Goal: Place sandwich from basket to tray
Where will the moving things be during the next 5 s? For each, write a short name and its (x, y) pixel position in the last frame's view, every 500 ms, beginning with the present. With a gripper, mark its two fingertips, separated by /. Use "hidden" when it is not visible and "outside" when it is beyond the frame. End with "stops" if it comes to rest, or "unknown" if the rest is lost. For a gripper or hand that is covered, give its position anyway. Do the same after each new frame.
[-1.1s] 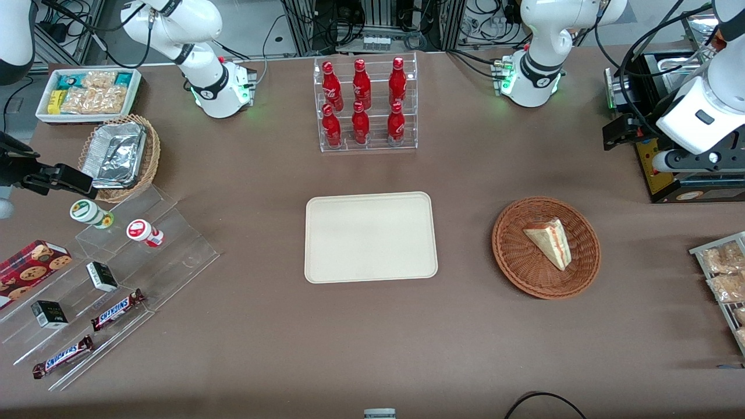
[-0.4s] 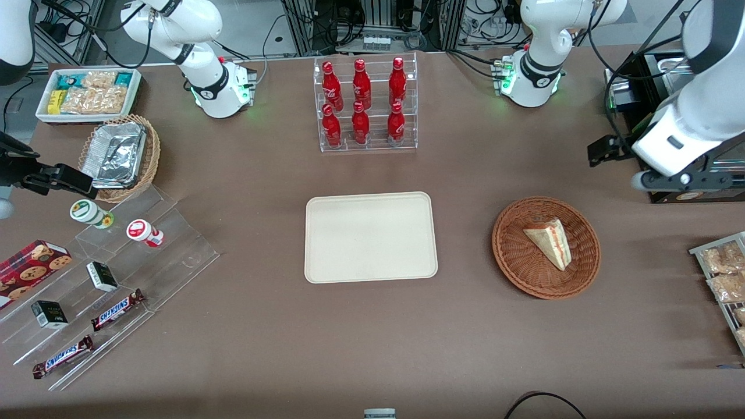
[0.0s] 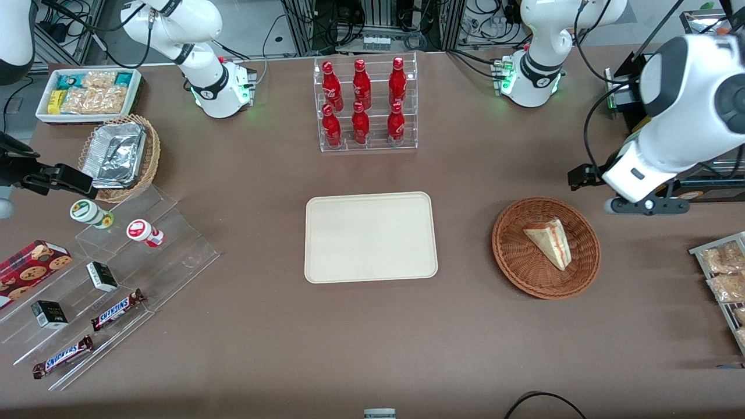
triangular sandwich: (551, 242) (551, 242) (551, 242) (551, 242) (551, 242) (551, 242) (551, 242) (551, 242) (540, 239) (503, 236) (444, 234)
gripper: (574, 187)/(616, 187) (557, 201)/(595, 201) (557, 206)/(592, 198) (555, 222)/(580, 202) (552, 230)/(576, 209) (545, 239)/(566, 218) (540, 239)/(561, 219) (543, 236)/(553, 226) (545, 226)/(551, 222) (505, 218)/(510, 216) (436, 214)/(441, 213)

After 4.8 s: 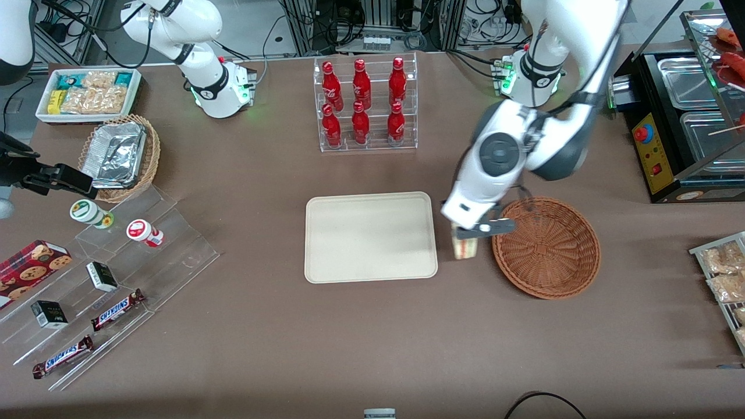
triangular sandwich: (464, 235) (413, 231) (380, 232) (376, 233) stops
gripper: (462, 214)/(467, 213) (403, 212)/(408, 211) (376, 214)/(381, 213) (373, 217)/(378, 216) (371, 218)/(376, 217) (363, 220)/(380, 216) (356, 214)/(389, 208) (402, 208)/(439, 207) (478, 209)/(518, 213) (545, 186)/(588, 190) (592, 161)/(639, 164)

